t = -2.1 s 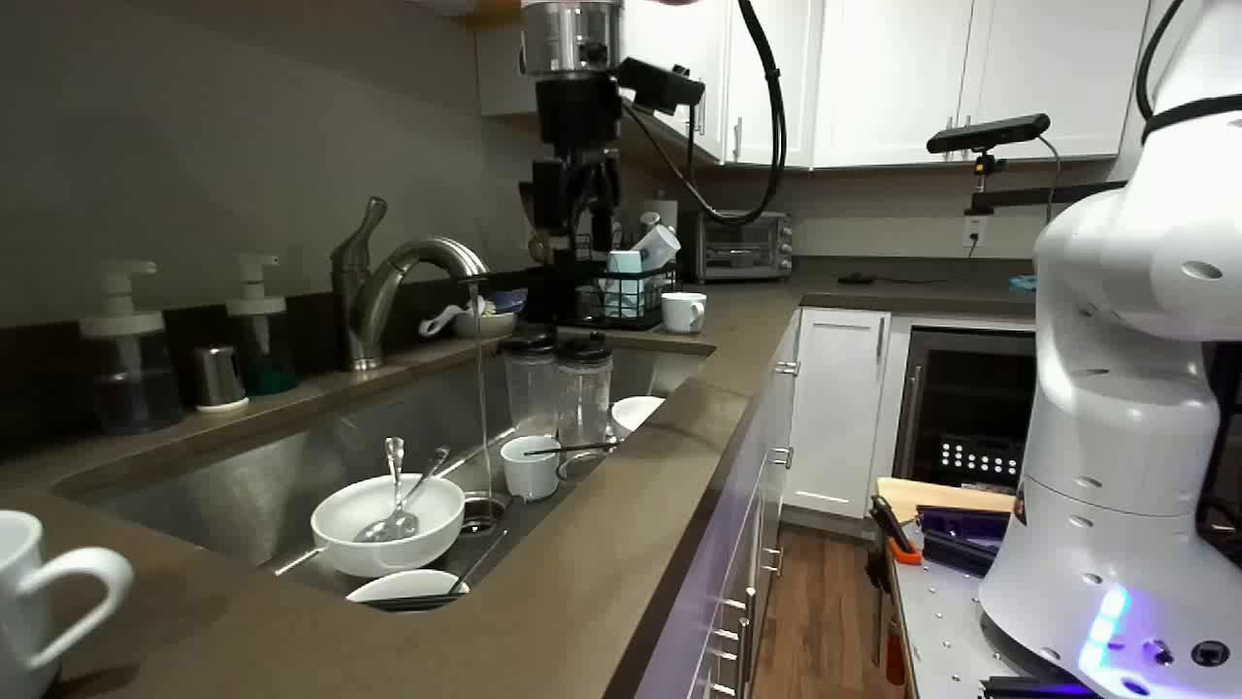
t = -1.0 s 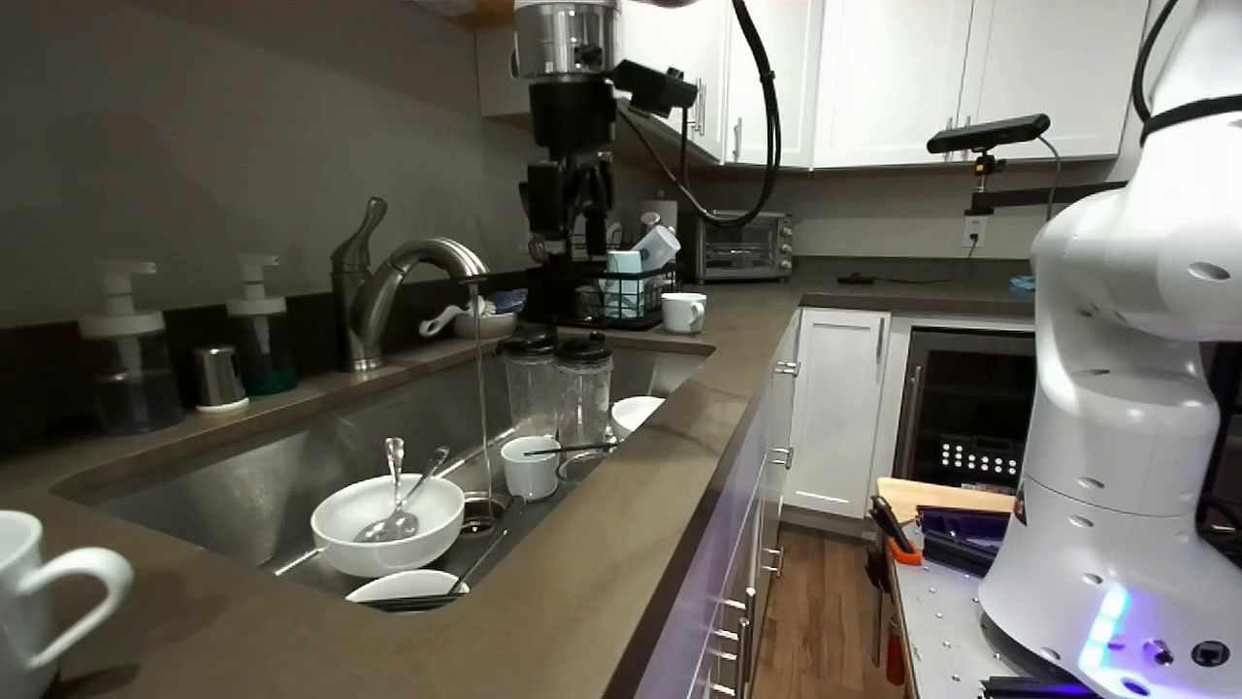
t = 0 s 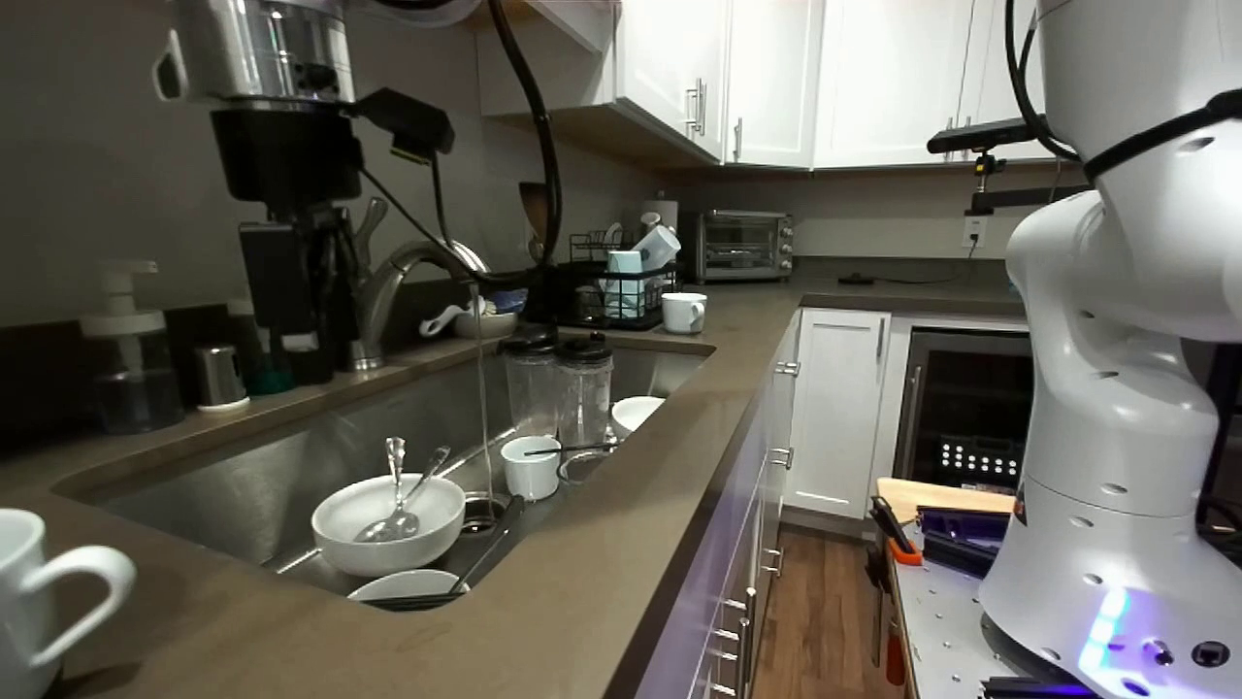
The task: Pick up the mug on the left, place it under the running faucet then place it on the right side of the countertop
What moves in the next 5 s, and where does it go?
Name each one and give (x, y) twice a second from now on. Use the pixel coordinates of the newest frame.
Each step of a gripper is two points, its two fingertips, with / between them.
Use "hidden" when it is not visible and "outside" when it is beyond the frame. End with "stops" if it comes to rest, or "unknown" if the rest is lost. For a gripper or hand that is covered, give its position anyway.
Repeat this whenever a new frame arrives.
gripper: (347, 341)/(316, 382) (295, 400)/(260, 458) (274, 447)/(254, 510) (271, 454)/(256, 518) (216, 563)/(191, 662) (160, 577)/(120, 685) (134, 585)/(91, 691) (113, 621)/outside (88, 608)/(55, 676) (72, 588)/(30, 667) (66, 616)/(33, 685)

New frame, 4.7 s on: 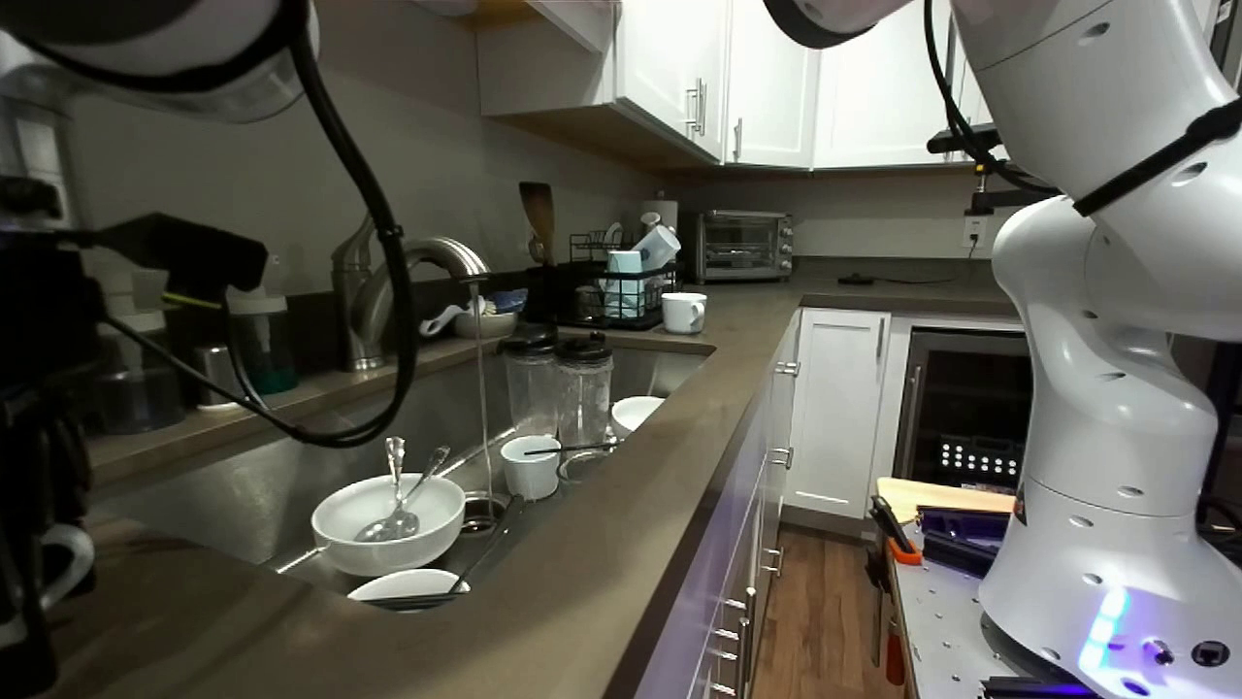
large white mug: (16, 590) (10, 590) (10, 590) (10, 589) (10, 587) (11, 584) (16, 575) (114, 478) (249, 448) (378, 396) (399, 354)
gripper: (70, 593)/(21, 688) (63, 631)/(43, 672) (61, 641)/(52, 660) (66, 593)/(34, 654) (53, 614)/(43, 635) (65, 613)/(57, 632) (143, 561)/(137, 578) (275, 458)/(271, 470) (390, 455)/(387, 467) (477, 414)/(475, 421) (483, 375)/(479, 381)

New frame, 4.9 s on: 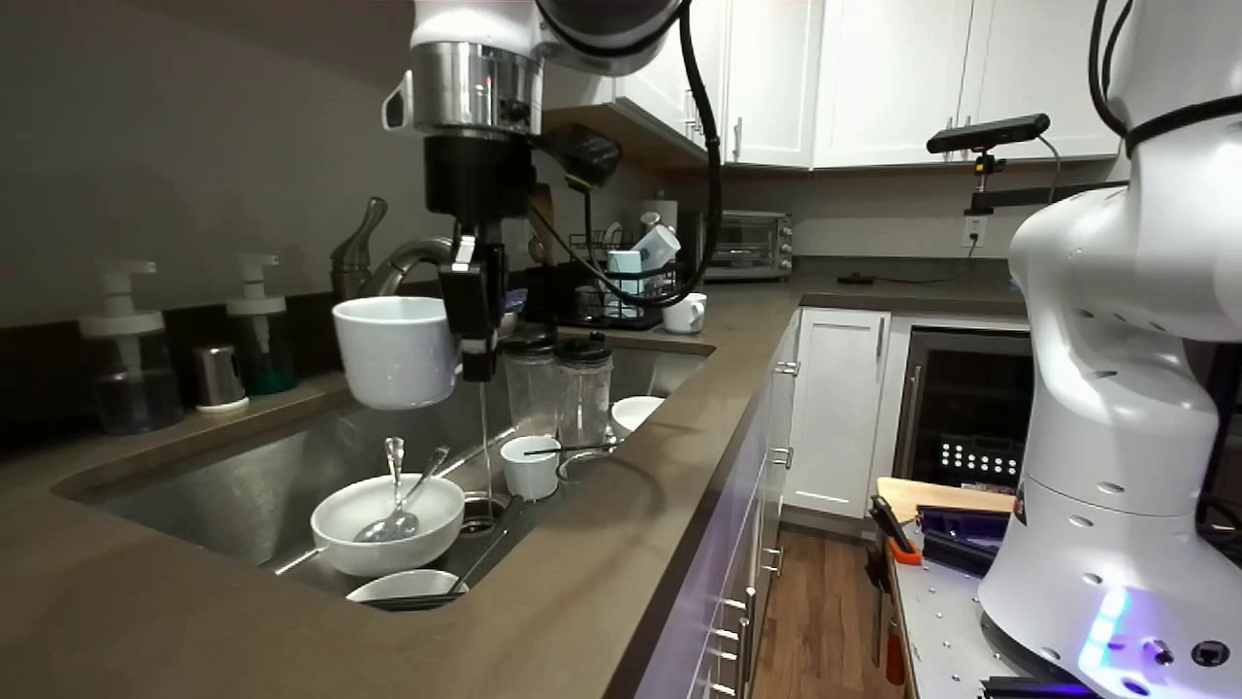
large white mug: (398, 351) (401, 361) (375, 418) (396, 404) (450, 377) (502, 373) (503, 363) (493, 354) (497, 357) (502, 359) (501, 347)
gripper: (483, 375)/(479, 380) (485, 381)/(482, 387) (466, 441)/(461, 449) (450, 417)/(442, 424) (511, 395)/(504, 401) (566, 394)/(560, 399) (557, 375)/(550, 379) (548, 370)/(542, 374) (552, 376)/(547, 380) (557, 371)/(553, 376) (551, 360)/(548, 365)

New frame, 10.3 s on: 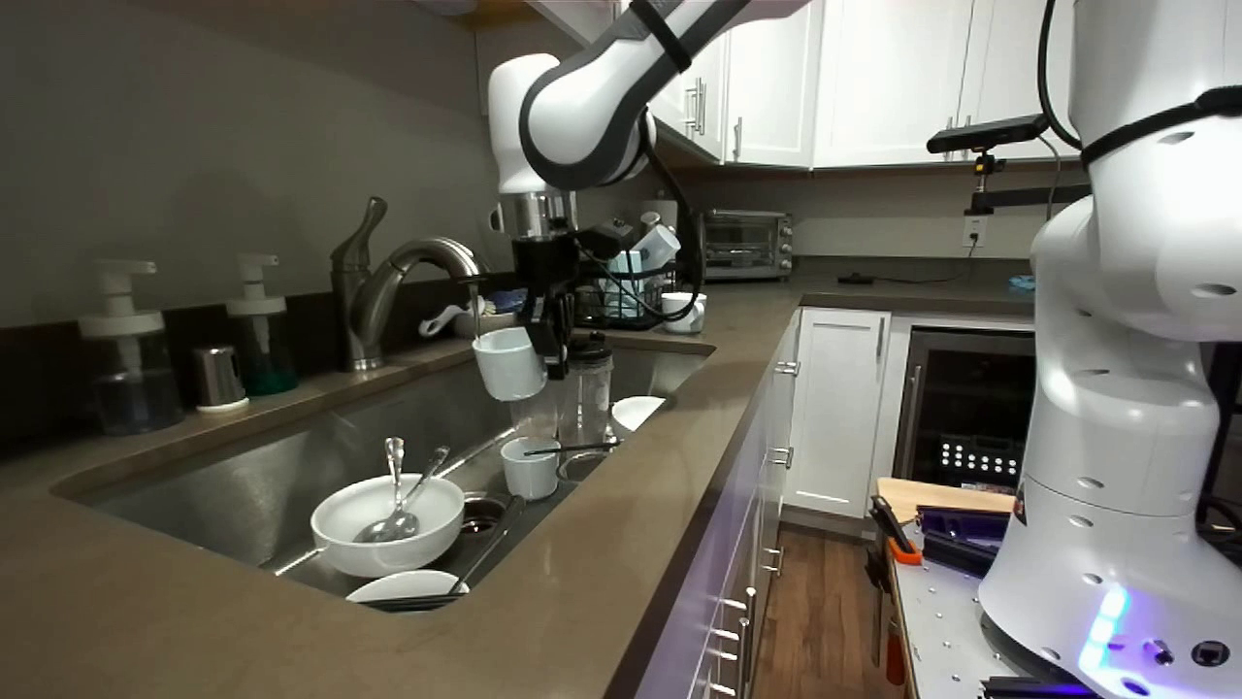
large white mug: (510, 363) (561, 376) (595, 351) (610, 321) (621, 297) (636, 303) (657, 306) (666, 312) (665, 317) (671, 317) (675, 315)
gripper: (561, 374)/(558, 379) (611, 388)/(608, 393) (646, 367)/(642, 372) (654, 337)/(649, 340) (658, 313)/(653, 316) (670, 318)/(664, 320) (690, 323)/(684, 325) (700, 325)/(693, 327) (692, 339)/(686, 341) (688, 343)/(680, 344) (705, 331)/(697, 332)

